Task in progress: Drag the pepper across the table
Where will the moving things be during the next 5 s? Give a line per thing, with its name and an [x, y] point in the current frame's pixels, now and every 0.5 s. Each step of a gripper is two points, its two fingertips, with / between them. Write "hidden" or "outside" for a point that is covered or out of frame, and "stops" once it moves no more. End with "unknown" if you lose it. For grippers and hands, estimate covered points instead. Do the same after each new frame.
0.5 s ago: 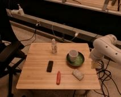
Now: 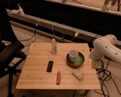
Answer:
robot's right gripper: [93, 69]/[90, 58] [93, 69]/[90, 58] [93, 68]/[91, 59] [92, 67]/[90, 59] [91, 68]/[89, 60] [91, 69]/[89, 58] [83, 71]/[84, 60] [79, 68]/[82, 62] [80, 68]/[83, 63] [77, 69]/[79, 63] [72, 68]/[75, 63]

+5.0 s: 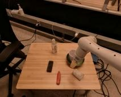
robot's right gripper: [72, 68]/[75, 63] [74, 69]/[77, 63] [73, 69]/[75, 64] [69, 69]/[71, 64] [70, 69]/[73, 63] [68, 69]/[71, 63] [66, 70]/[69, 64] [61, 71]/[64, 63] [58, 71]/[66, 64] [60, 70]/[71, 68] [59, 70]/[65, 68]

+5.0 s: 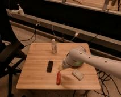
robot's right gripper: [59, 70]/[65, 68] [59, 73]/[65, 70] [59, 74]/[66, 72] [58, 72]/[65, 70] [54, 74]/[65, 69] [53, 77]/[64, 72] [53, 76]/[59, 74] [55, 77]/[61, 74] [49, 77]/[59, 73] [52, 77]/[62, 72] [52, 77]/[63, 72]

